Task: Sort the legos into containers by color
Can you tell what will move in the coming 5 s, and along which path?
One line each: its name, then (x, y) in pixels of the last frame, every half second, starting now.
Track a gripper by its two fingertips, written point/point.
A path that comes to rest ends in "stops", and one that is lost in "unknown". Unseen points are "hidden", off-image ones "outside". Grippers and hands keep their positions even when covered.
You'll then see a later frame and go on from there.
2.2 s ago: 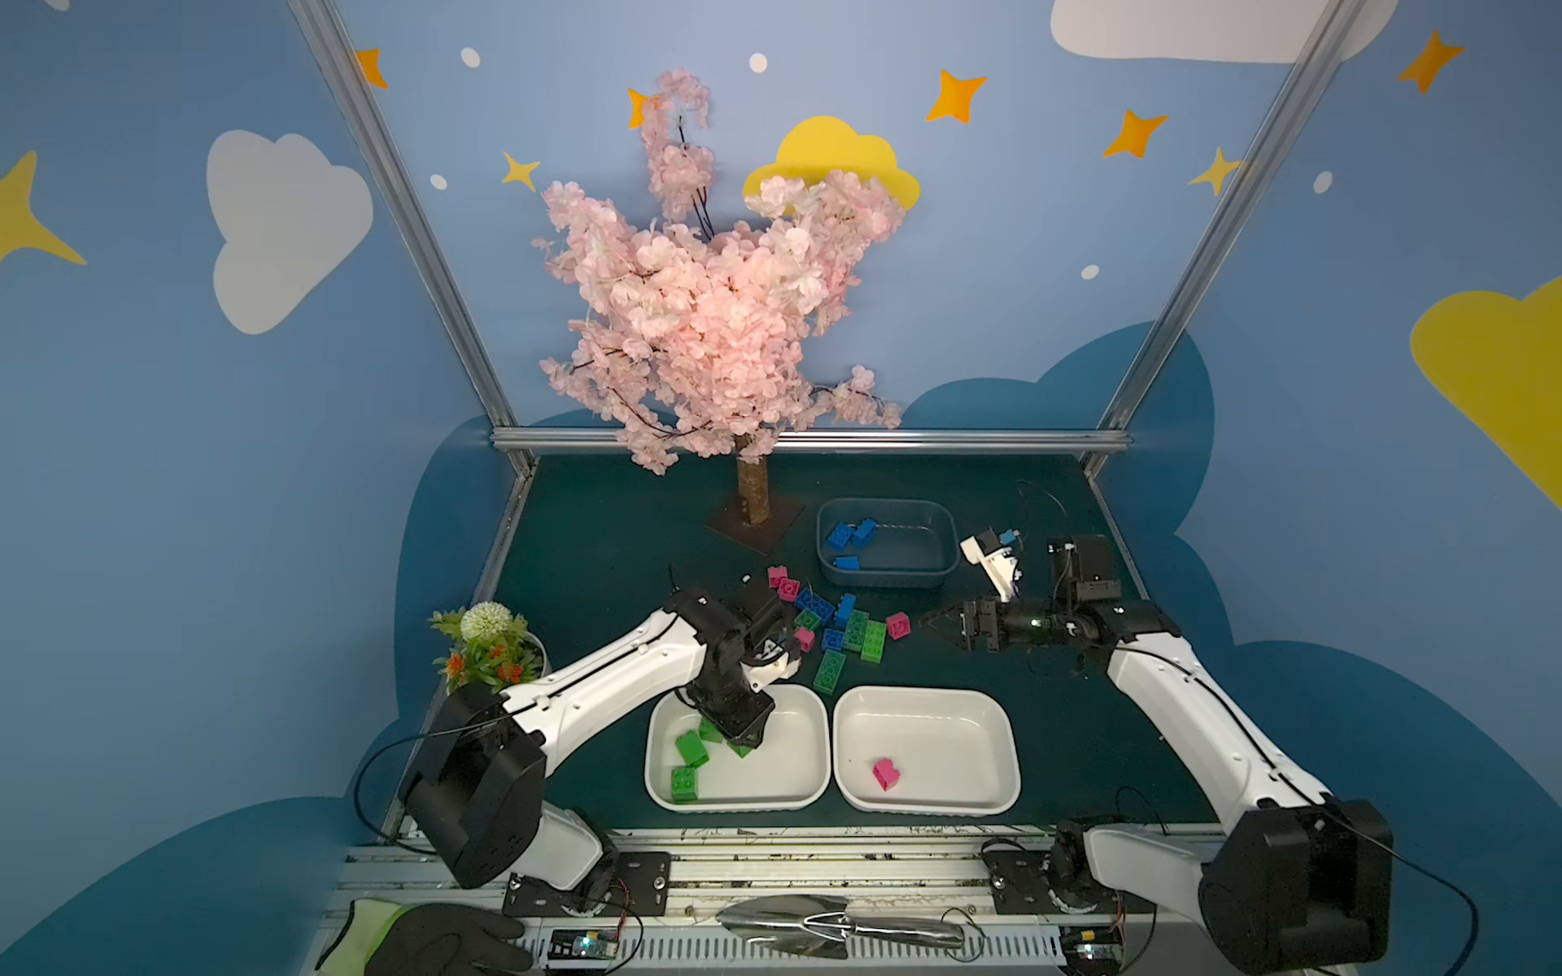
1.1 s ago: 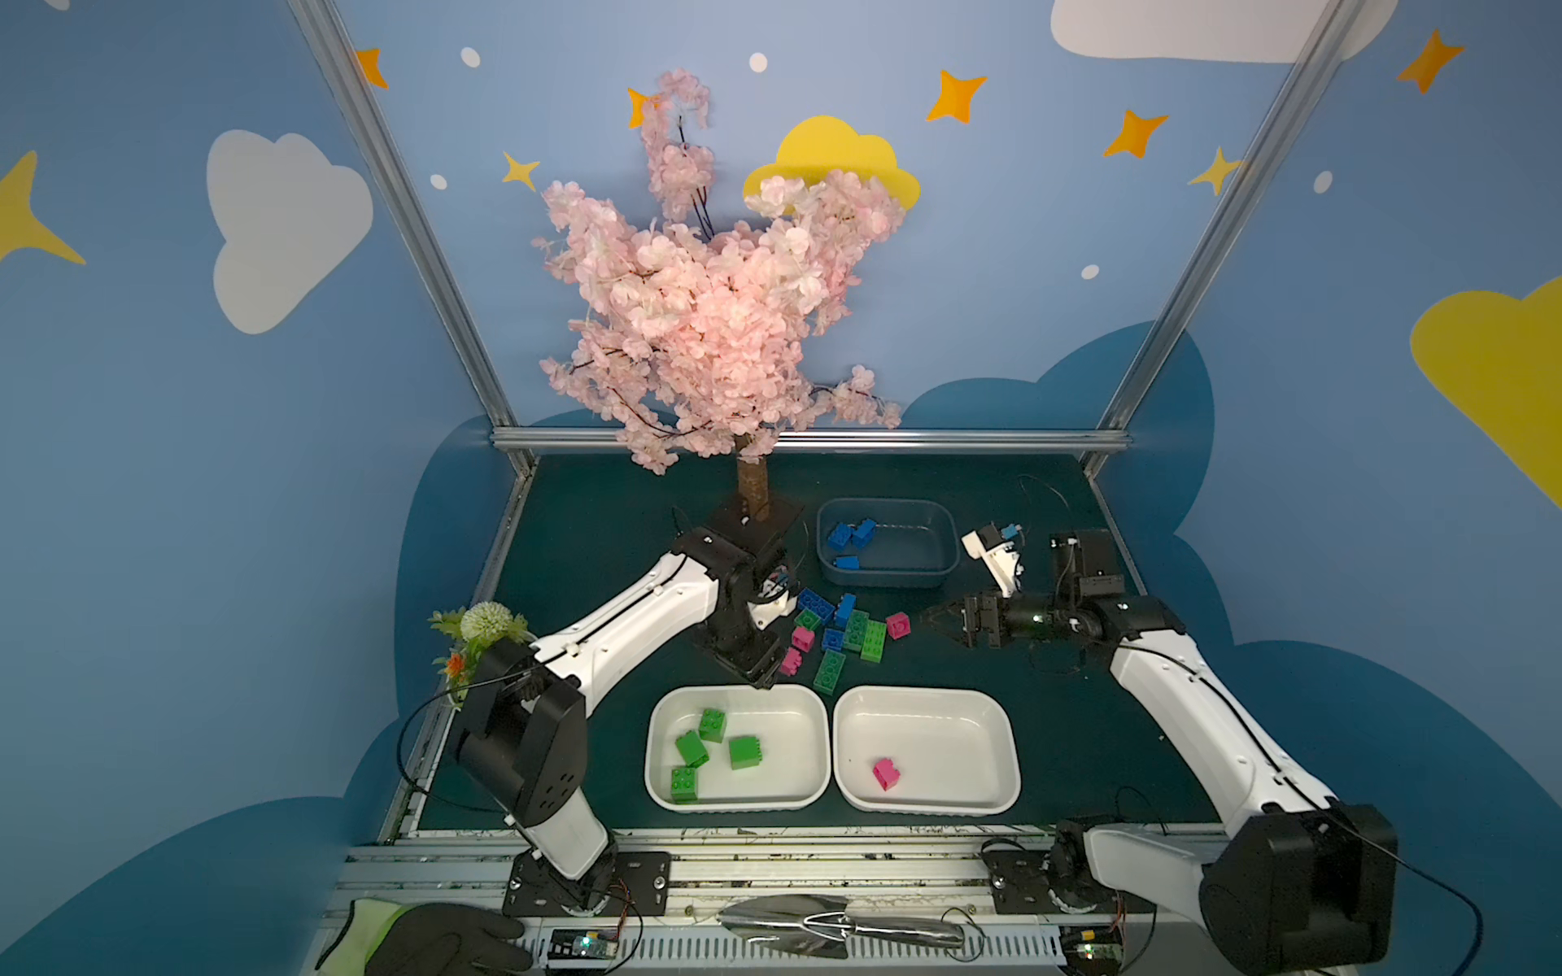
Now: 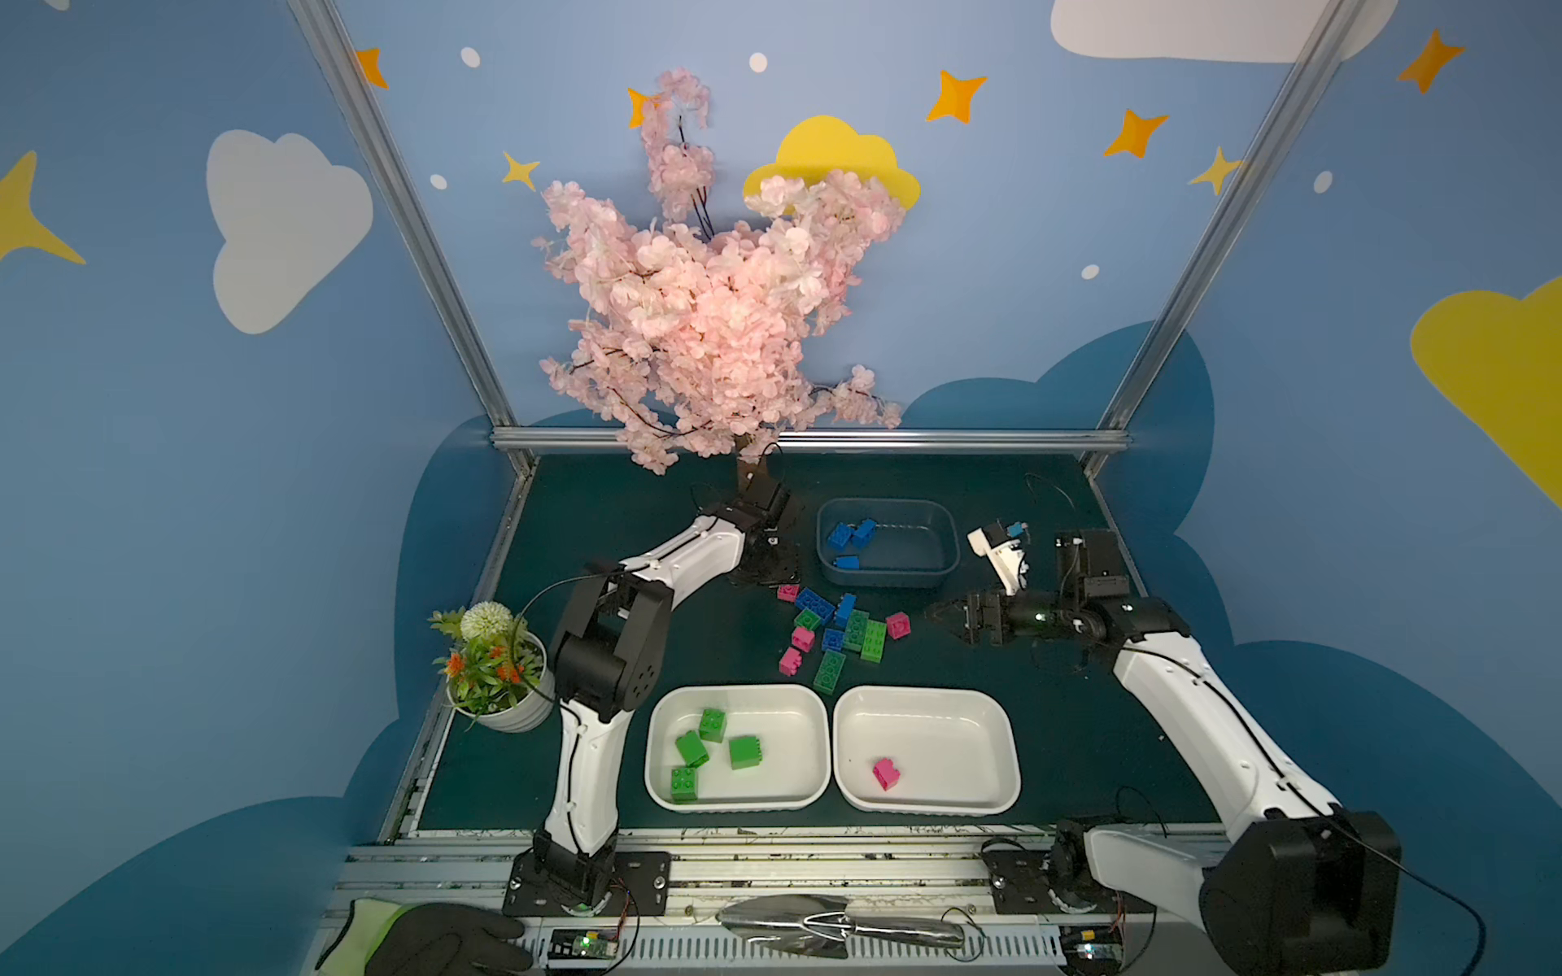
left gripper: (759, 581)/(786, 583) (759, 577)/(784, 577) (754, 578)/(778, 580) (745, 580)/(771, 584) (739, 579)/(768, 581) (737, 590)/(764, 592) (739, 586)/(762, 589) (756, 600)/(776, 601) (827, 705)/(848, 699) (825, 697)/(848, 690) (793, 642)/(817, 639)

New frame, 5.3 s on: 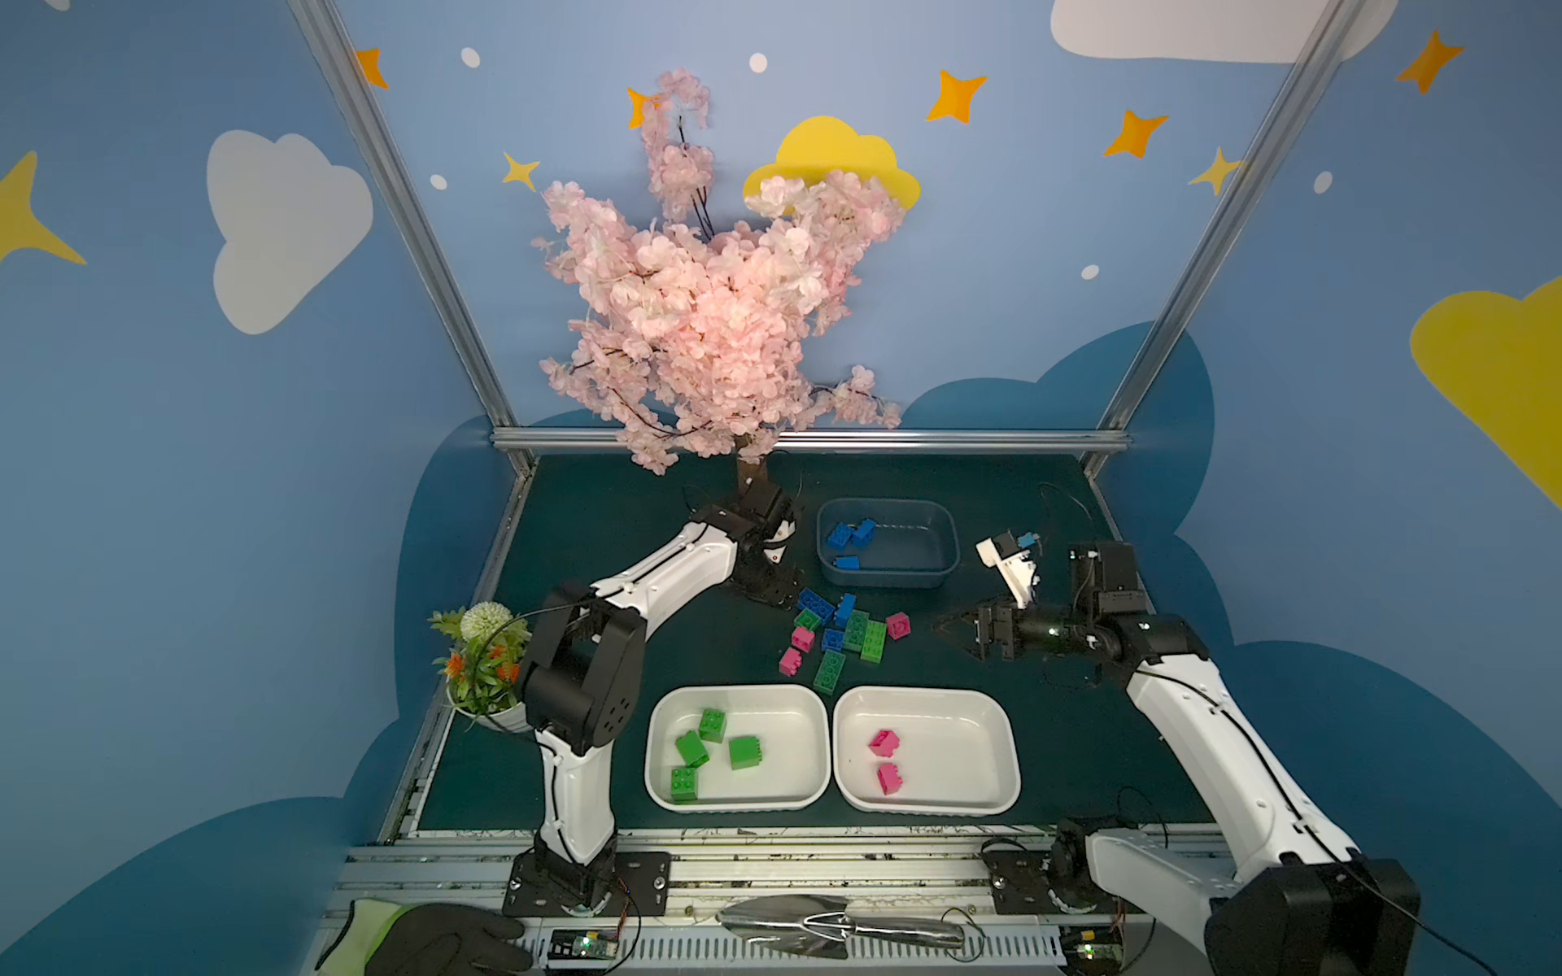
pink lego brick: hidden (786, 593) (778, 597) (770, 598) (769, 598) hidden hidden hidden (859, 722) stops
left gripper: (771, 605)/(796, 605) (769, 592)/(796, 592) (763, 594)/(792, 596) (758, 595)/(787, 596) (758, 599)/(781, 600) (759, 593)/(779, 595) (807, 639)/(827, 639) (855, 716)/(875, 714) (839, 671)/(864, 669) (798, 616)/(823, 616) (794, 618)/(820, 618)

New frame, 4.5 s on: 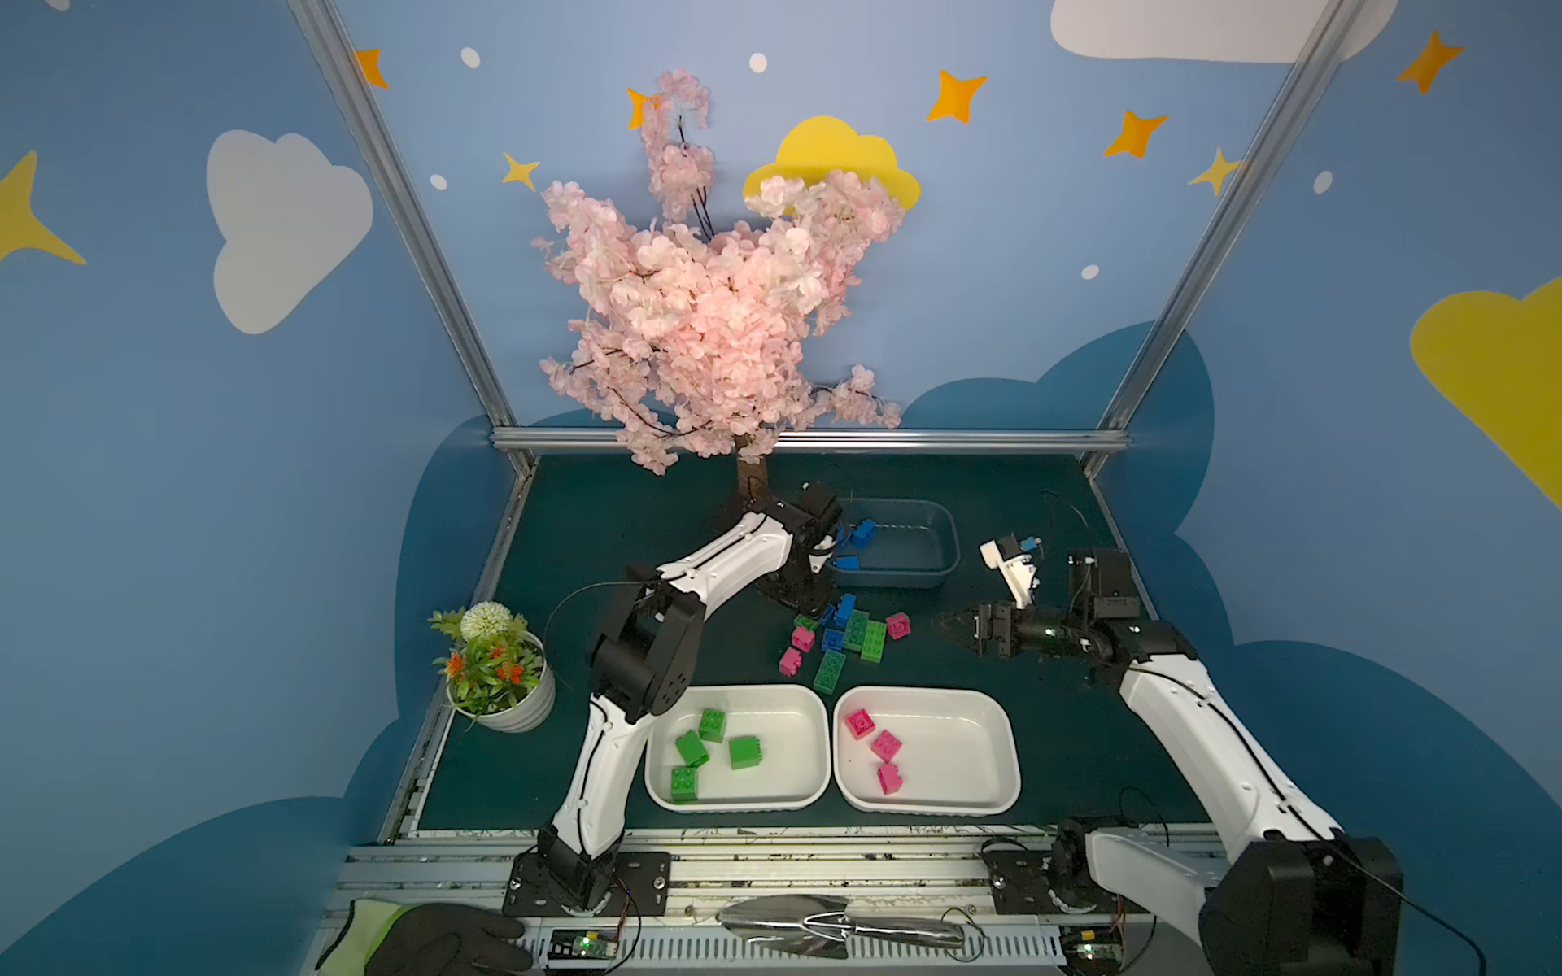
small green lego brick: (805, 620) (805, 620) (805, 620) hidden hidden hidden (754, 717) stops
left gripper: (796, 612)/(820, 612) (793, 619)/(820, 619) (791, 625)/(811, 628) (770, 654)/(788, 654) (749, 720)/(769, 720) (768, 679)/(790, 677) (783, 650)/(807, 649) (792, 637)/(817, 640) stops

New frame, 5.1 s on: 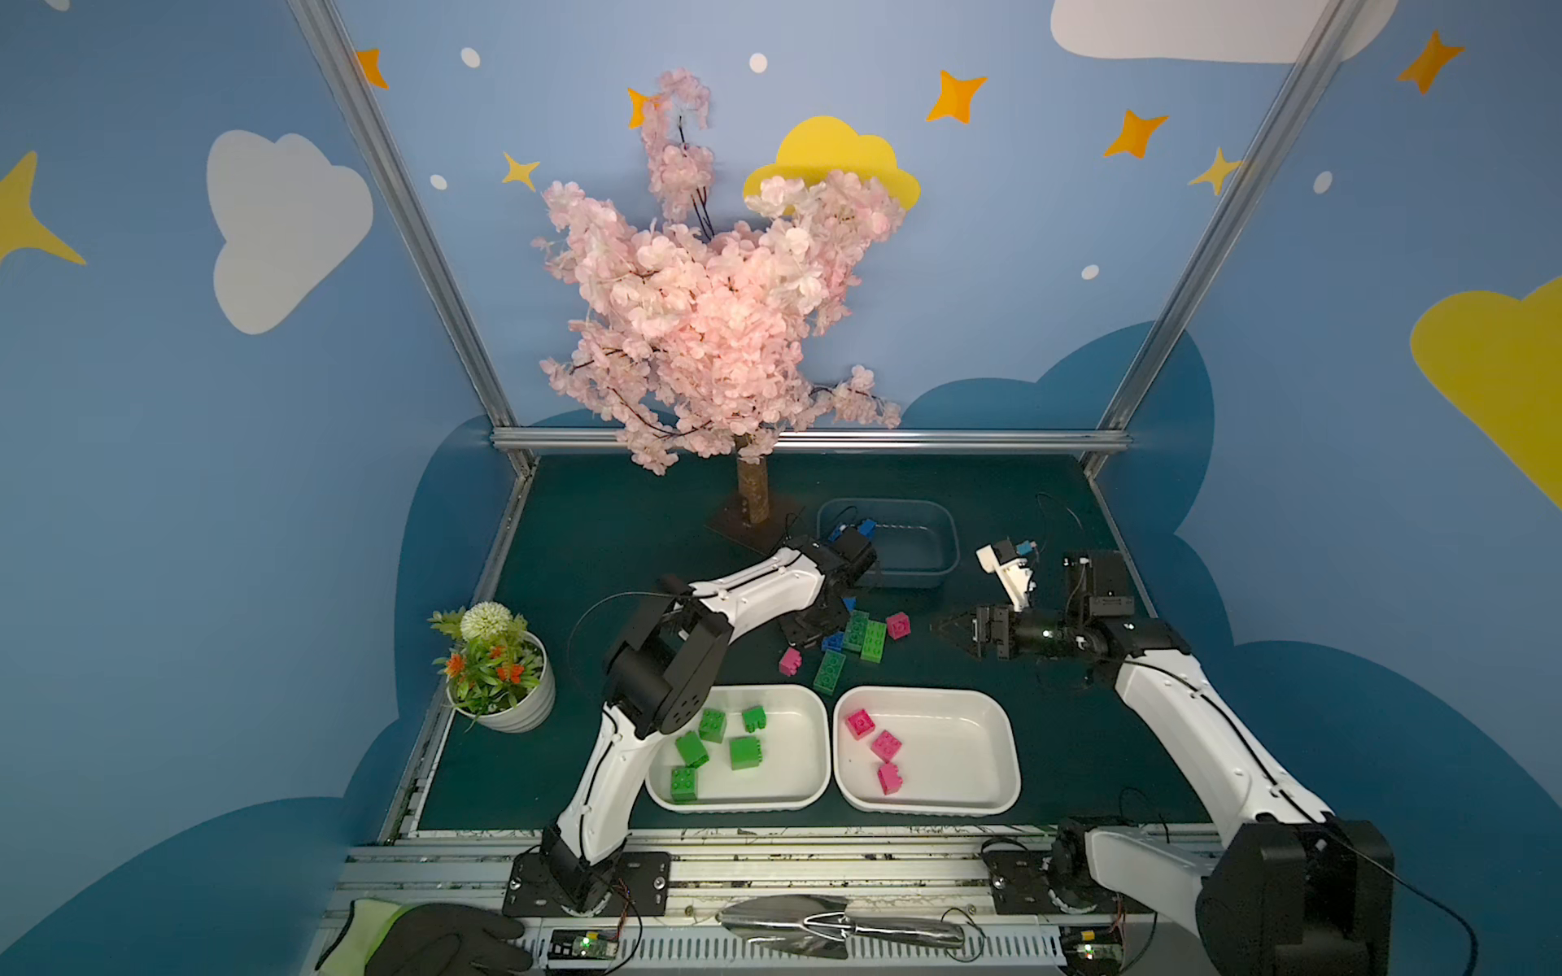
pink lego brick: (803, 642) hidden hidden (923, 739) stops
pink lego brick: (788, 661) (788, 661) hidden (788, 661) (788, 661) (788, 661) hidden hidden (869, 766) stops
left gripper: (793, 642)/(813, 647) (810, 620)/(830, 622) (881, 712)/(901, 710) (861, 686)/(882, 682) (826, 669)/(847, 669) (776, 661)/(798, 669) (779, 651)/(798, 656) (840, 678)/(857, 676) (862, 756)/(886, 754) (809, 648)/(834, 648) (790, 607)/(816, 605)

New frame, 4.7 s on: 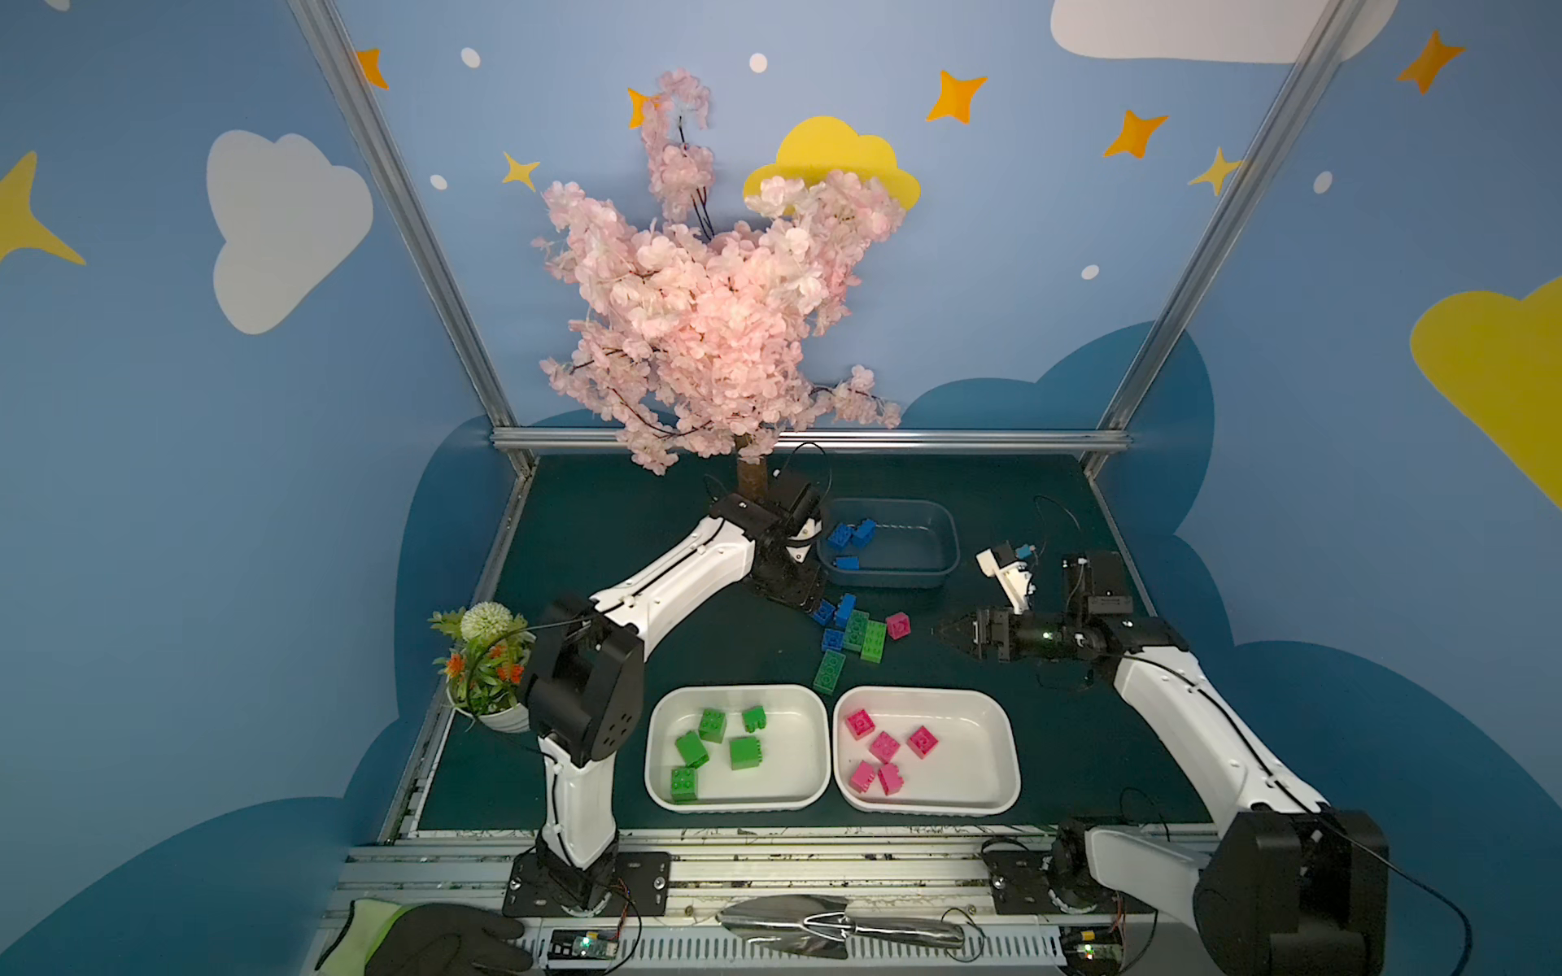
long blue lego brick: (820, 610) (820, 610) (820, 610) (818, 614) (814, 619) (810, 593) (831, 566) (868, 551) (879, 547) (879, 547) hidden
left gripper: (788, 605)/(813, 605) (791, 608)/(817, 604) (794, 611)/(822, 603) (797, 615)/(826, 605) (800, 623)/(824, 613) (798, 599)/(820, 590) (815, 569)/(838, 559) (848, 549)/(872, 540) (830, 573)/(843, 555) (793, 606)/(793, 580) (759, 611)/(759, 587)
right gripper: (940, 622)/(945, 647) (941, 622)/(945, 647) (941, 622)/(946, 647) (942, 622)/(947, 647) (942, 621)/(947, 645) (944, 620)/(948, 644) (943, 611)/(948, 635) (940, 597)/(945, 619) (907, 589)/(912, 613) (865, 586)/(872, 609) (841, 590)/(858, 607)

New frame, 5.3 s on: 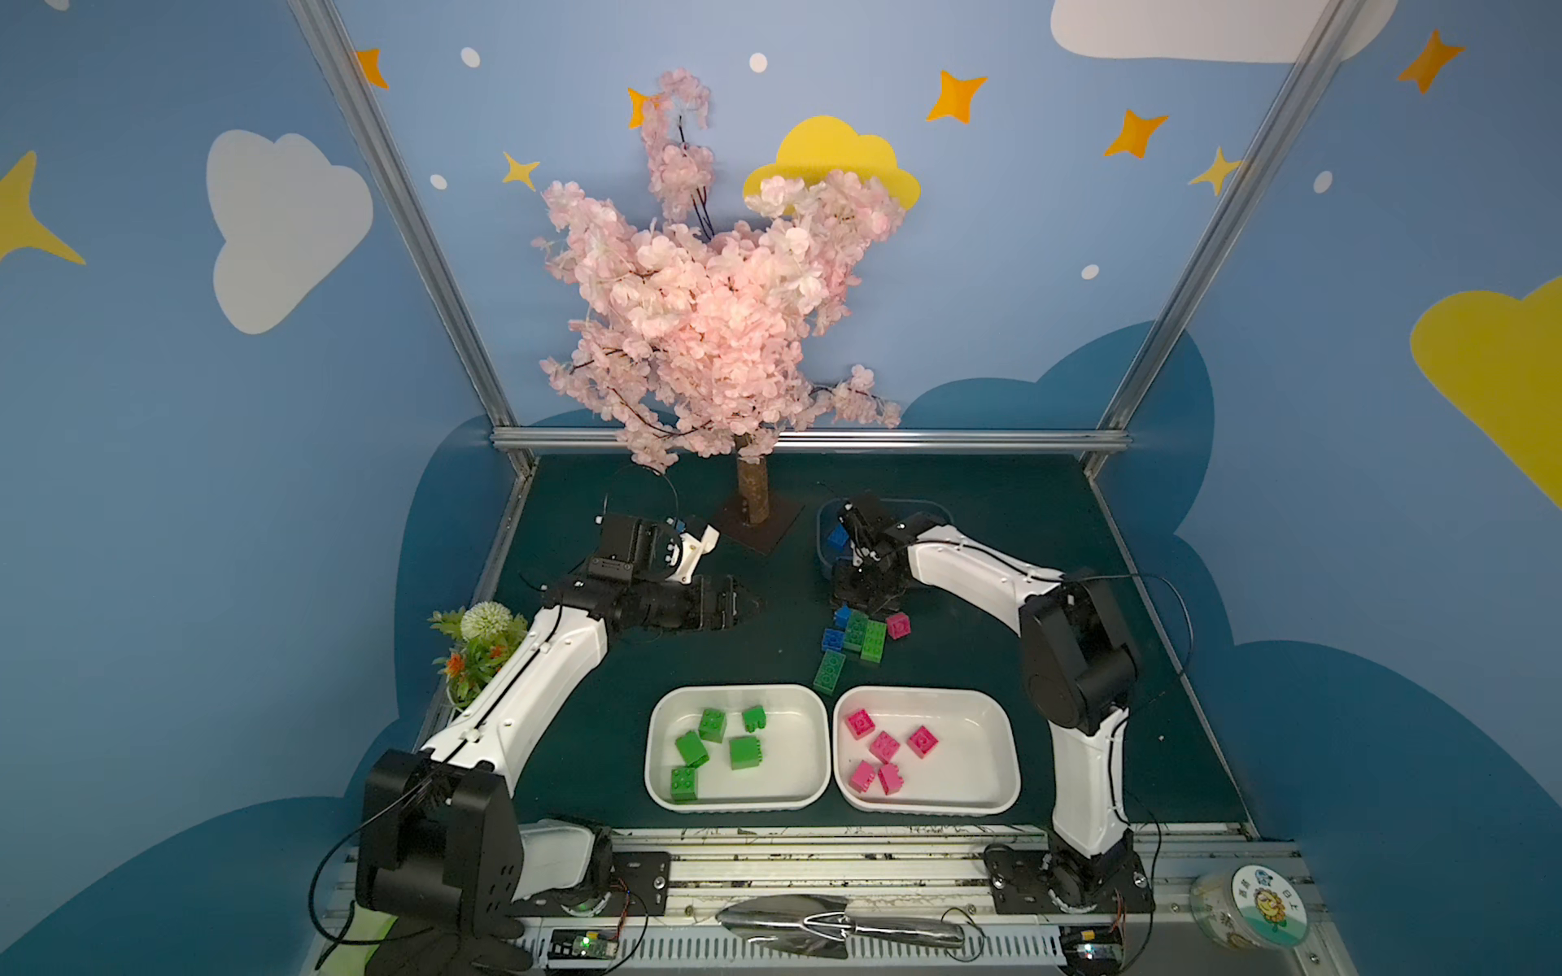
blue lego brick: (844, 610) (843, 612) (844, 614) (846, 614) (849, 613) hidden hidden (905, 559) hidden hidden hidden
right gripper: (837, 603)/(862, 615) (832, 606)/(858, 613) (831, 611)/(857, 614) (834, 613)/(857, 615) (837, 615)/(857, 615) (875, 566)/(893, 570) (890, 533)/(911, 543) (857, 570)/(879, 582) (826, 626)/(849, 636) stops

